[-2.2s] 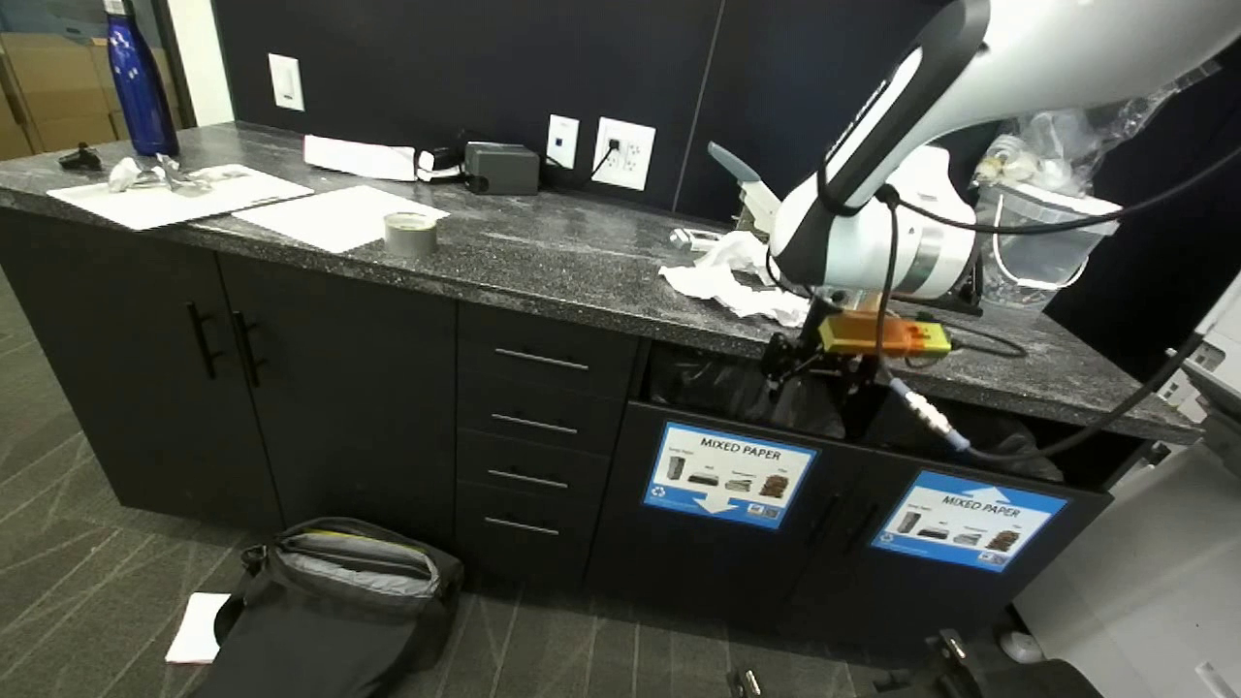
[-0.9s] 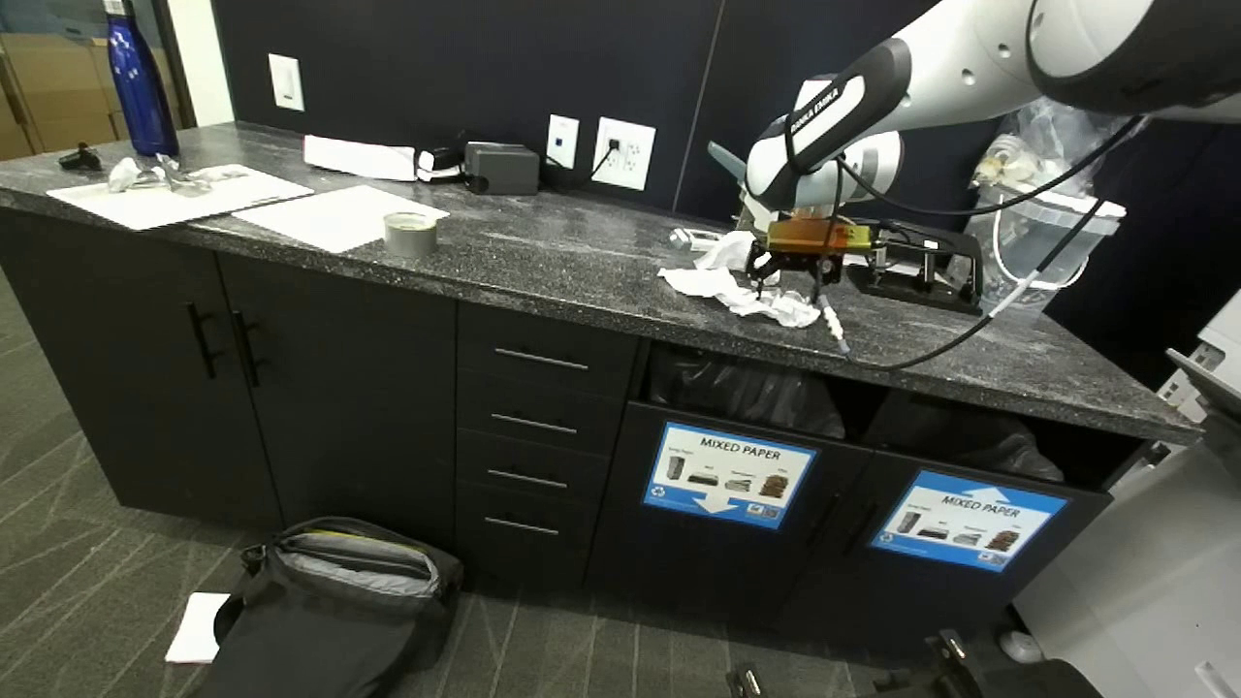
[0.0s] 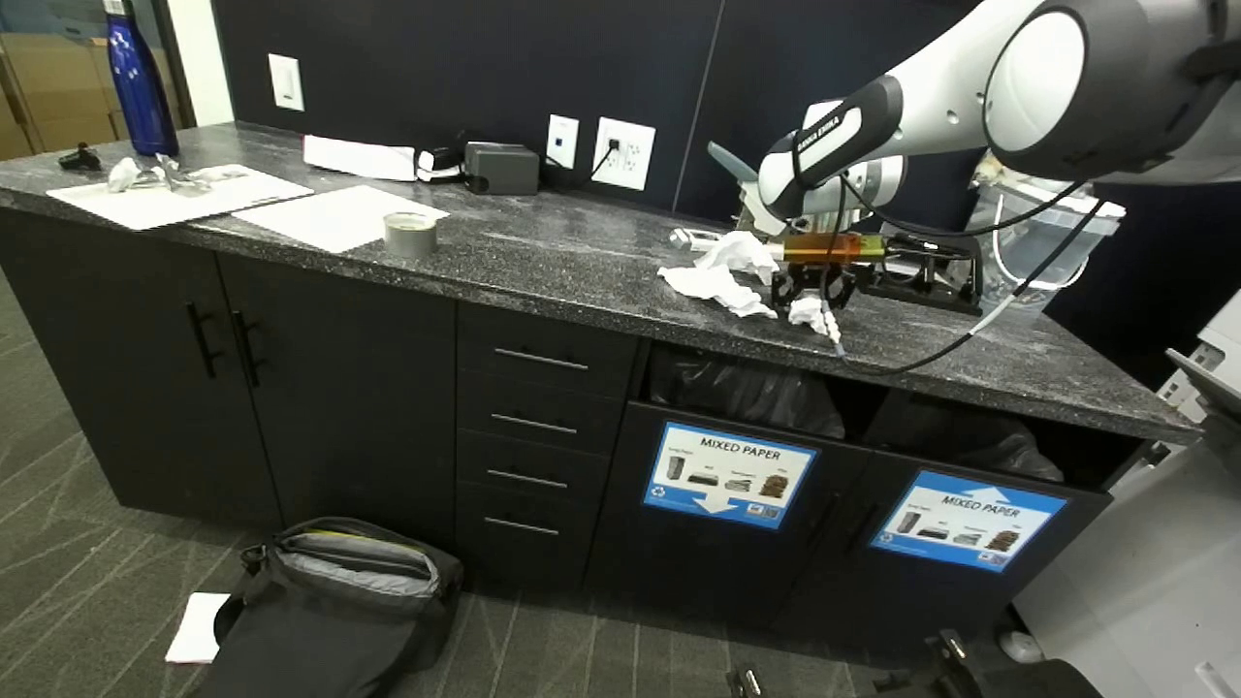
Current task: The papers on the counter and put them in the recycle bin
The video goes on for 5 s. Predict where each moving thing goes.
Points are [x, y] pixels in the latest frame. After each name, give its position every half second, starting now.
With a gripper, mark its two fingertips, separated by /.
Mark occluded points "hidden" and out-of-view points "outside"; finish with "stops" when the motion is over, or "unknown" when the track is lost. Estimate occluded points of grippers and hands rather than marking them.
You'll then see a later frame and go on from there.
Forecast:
small crumpled white paper: [809, 312] [830, 332] [824, 376] [805, 436] [789, 463] hidden hidden hidden hidden hidden hidden
gripper: [819, 325]/[801, 325] [827, 353]/[815, 353] [826, 394]/[813, 394] [804, 455]/[792, 454] [780, 469]/[769, 466] [771, 474]/[762, 470] [764, 427]/[755, 423] [761, 394]/[753, 389] [769, 392]/[750, 380] [773, 392]/[734, 369] [757, 417]/[713, 397]

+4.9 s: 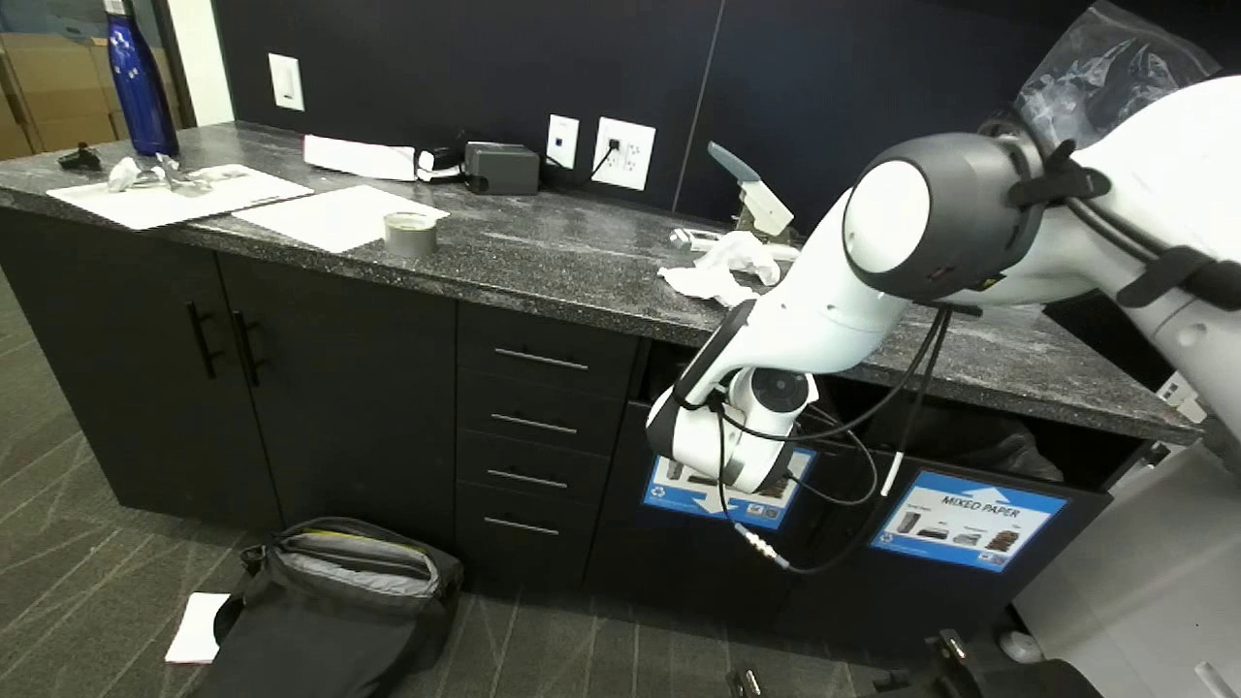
large crumpled white paper: [739, 256] [739, 256] hidden [739, 256] [739, 256] [740, 256] [746, 258] [757, 261] [763, 263] [791, 274] [824, 287]
gripper: [757, 414]/[715, 394] [773, 418]/[722, 402] [766, 405]/[712, 386] [787, 319]/[737, 295] [778, 239]/[731, 218] [781, 242]/[736, 230] [787, 257]/[745, 248] [778, 278]/[759, 273] [776, 277]/[772, 276] [804, 288]/[799, 288] [836, 299]/[830, 300]

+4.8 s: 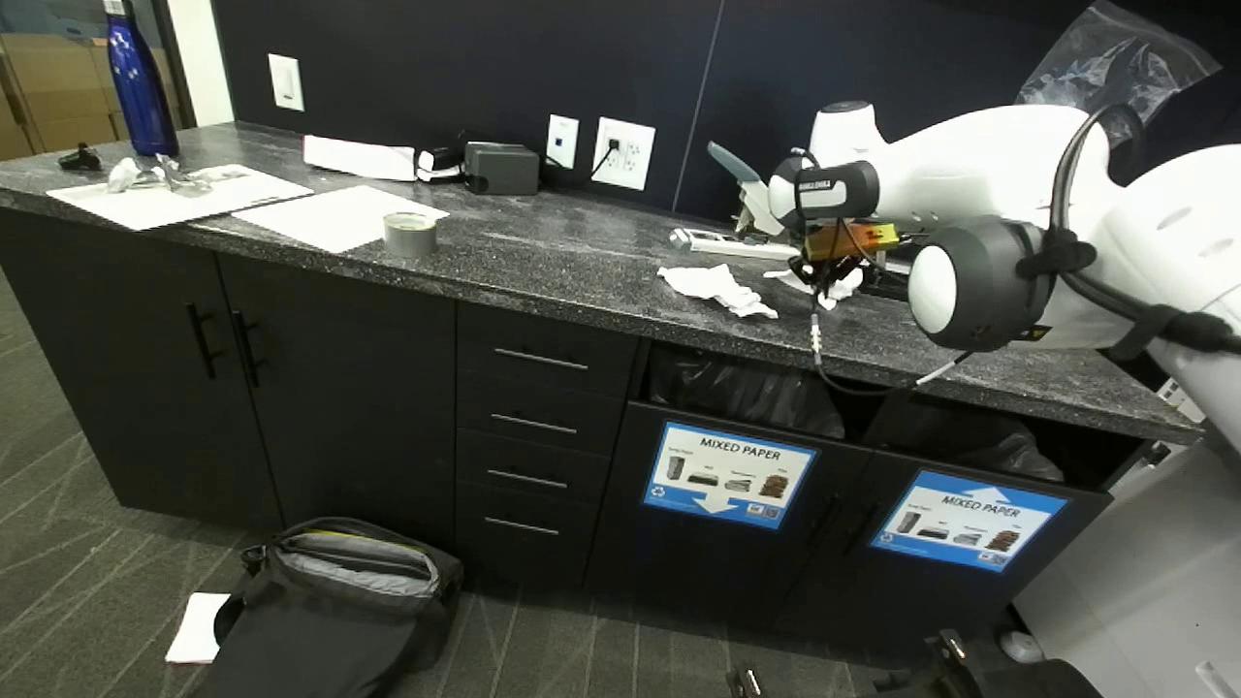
large crumpled white paper: [816, 283] [834, 292] [849, 307] [864, 323] [842, 390] [802, 458] [741, 477] hidden hidden hidden hidden
gripper: [826, 295]/[821, 296] [838, 304]/[833, 305] [848, 316]/[842, 316] [888, 328]/[882, 328] [885, 374]/[878, 373] [833, 485]/[827, 483] [755, 493]/[748, 493] [743, 461]/[737, 462] [765, 431]/[760, 432] [762, 410]/[757, 410] [761, 407]/[756, 407]

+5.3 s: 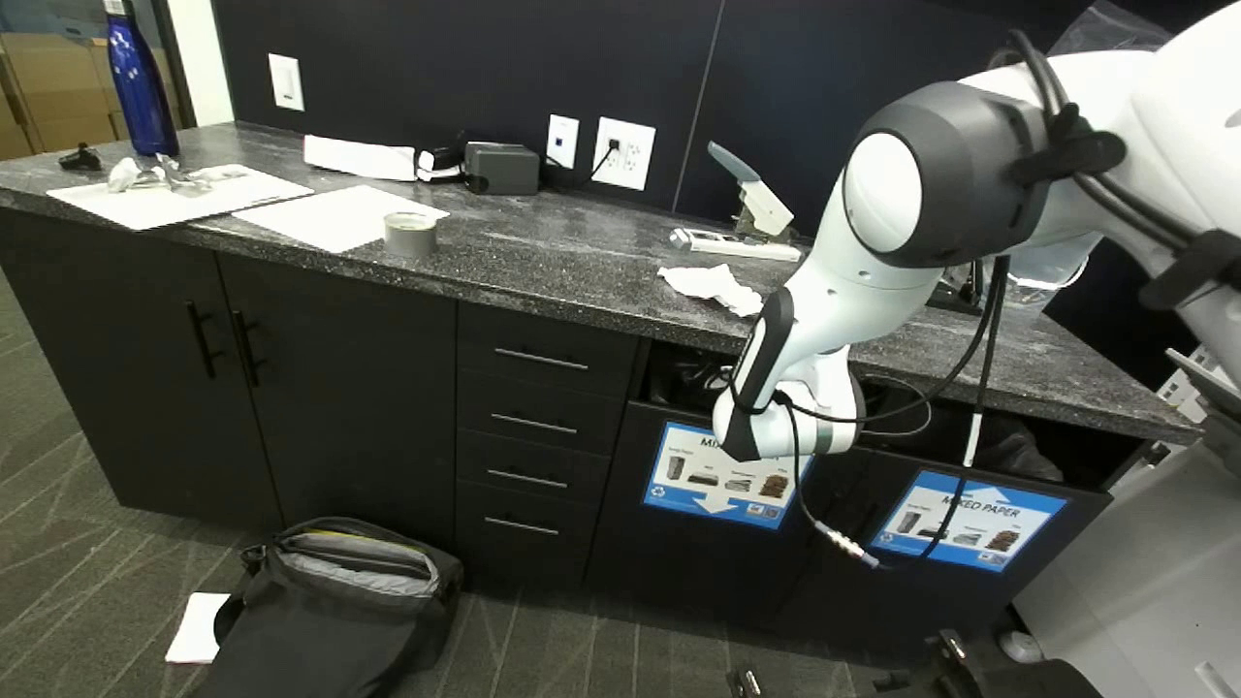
long crumpled white paper: [716, 287] [716, 287] [716, 287] [716, 287] [716, 287] [716, 287] [717, 288] [719, 290] [723, 299] [729, 310] [736, 340]
gripper: [760, 410]/[752, 411] [772, 408]/[737, 408] [775, 403]/[724, 403] [790, 395]/[733, 400] [791, 263]/[734, 283] [776, 266]/[732, 290] [772, 279]/[735, 301] [761, 290]/[731, 307] [743, 309]/[732, 315] [749, 328]/[743, 331] [763, 401]/[756, 404]

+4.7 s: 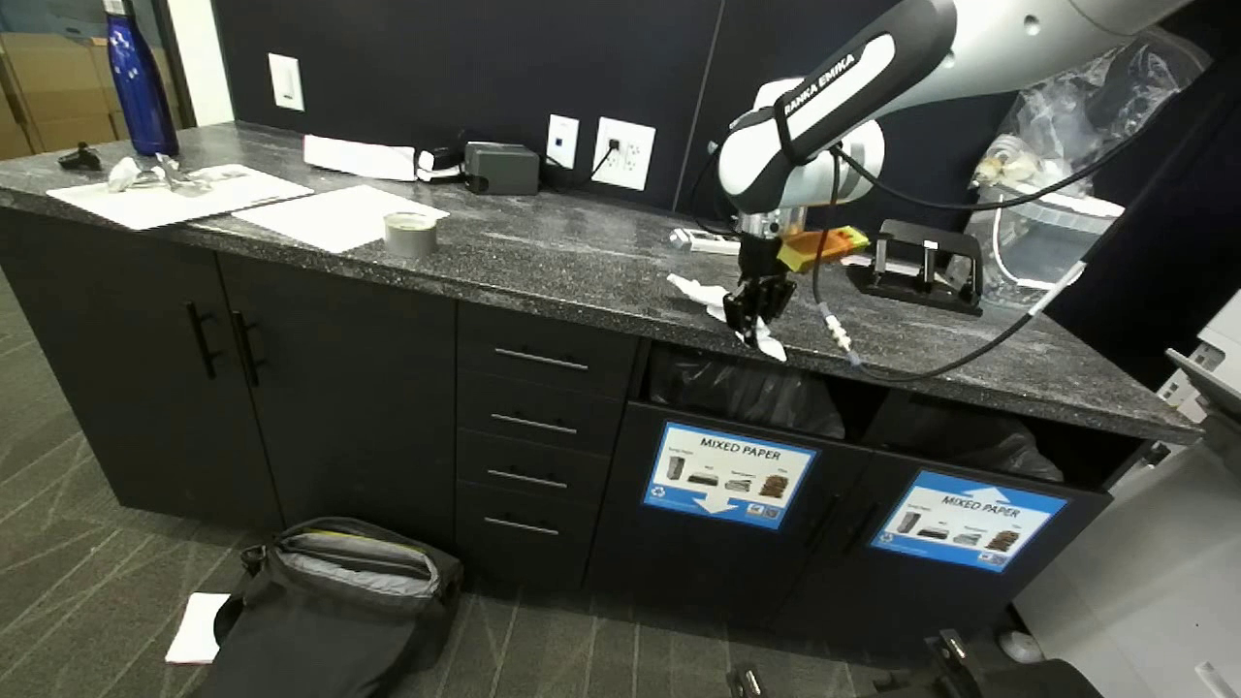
long crumpled white paper: [731, 314] [738, 352] [746, 391] [752, 426] [740, 417] [733, 411] hidden hidden hidden hidden hidden
gripper: [757, 345]/[752, 348] [754, 427]/[746, 430] [736, 477]/[727, 477] [756, 479]/[749, 478] [743, 483]/[736, 482] [739, 435]/[732, 433] [733, 415]/[727, 412] [729, 397]/[723, 394] [741, 399]/[724, 393] [750, 401]/[707, 390] [758, 410]/[705, 404]

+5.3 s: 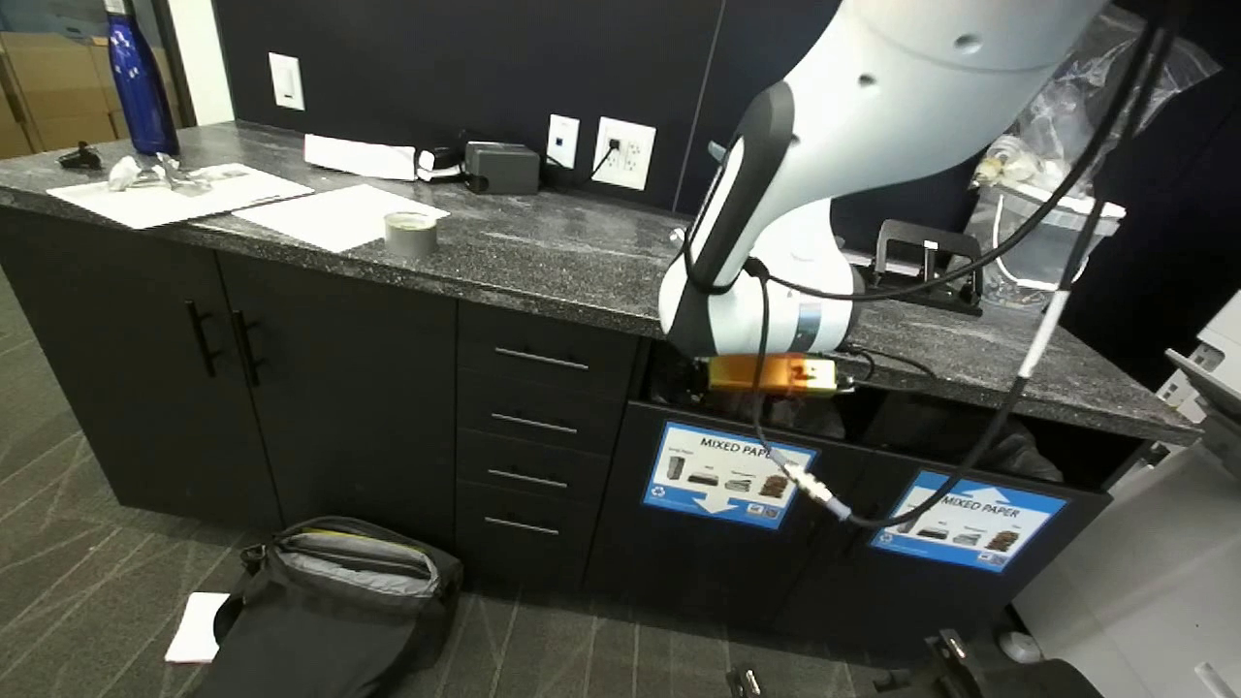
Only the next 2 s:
gripper: [763, 411]/[703, 409] [838, 385]/[771, 393] [927, 351]/[857, 365] [1060, 317]/[977, 320] [1181, 389]/[1077, 378]

